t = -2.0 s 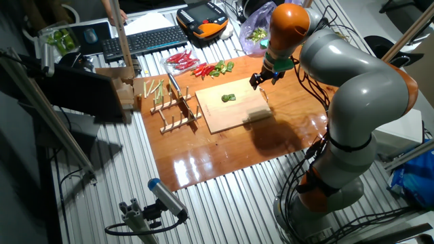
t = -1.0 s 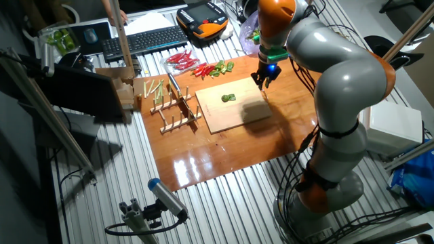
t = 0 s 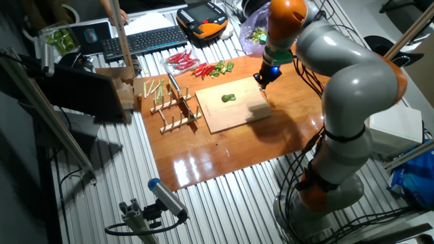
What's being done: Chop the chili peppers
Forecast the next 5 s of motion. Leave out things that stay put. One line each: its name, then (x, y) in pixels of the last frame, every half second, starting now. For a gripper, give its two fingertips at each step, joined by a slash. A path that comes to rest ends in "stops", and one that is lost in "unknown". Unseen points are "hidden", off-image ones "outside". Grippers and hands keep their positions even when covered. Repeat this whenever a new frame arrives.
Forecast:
gripper: (262, 88)/(262, 88) (261, 88)/(261, 88) (251, 82)/(251, 82) (238, 84)/(238, 84) (227, 89)/(227, 89) (219, 91)/(219, 91) (214, 91)/(214, 91) (205, 93)/(205, 93) (205, 93)/(205, 93) (205, 93)/(205, 93) (193, 93)/(198, 92)

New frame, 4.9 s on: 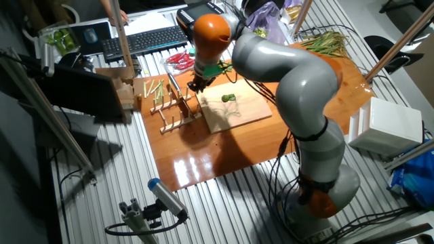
steel knife: (184, 102) (184, 102) (184, 102) (184, 102) (184, 101) (184, 100) (187, 97) (190, 95) (194, 92) (200, 90) (210, 92)
gripper: (196, 93)/(200, 91) (186, 95)/(192, 93) (182, 98)/(188, 96) (181, 98)/(187, 96) (182, 99)/(188, 97) (183, 100)/(188, 98) (186, 99)/(186, 99) (187, 97)/(187, 97) (191, 94)/(192, 94) (199, 90)/(200, 90) (210, 90)/(210, 90)

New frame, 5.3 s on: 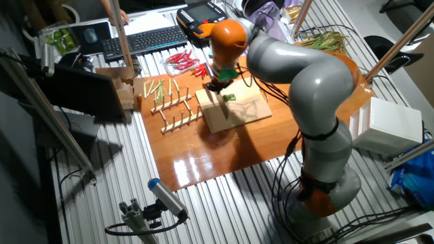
steel knife: (217, 94) (224, 95) (225, 95) (225, 95) (224, 95) (225, 94) (227, 93) (230, 92) (230, 92) (228, 94) (226, 95)
gripper: (217, 92)/(217, 92) (222, 93)/(222, 93) (224, 94)/(225, 94) (224, 94)/(224, 94) (224, 94)/(224, 94) (224, 94)/(224, 94) (227, 92)/(227, 92) (229, 91)/(229, 91) (228, 92)/(228, 92) (226, 93)/(227, 93) (225, 94)/(225, 94)

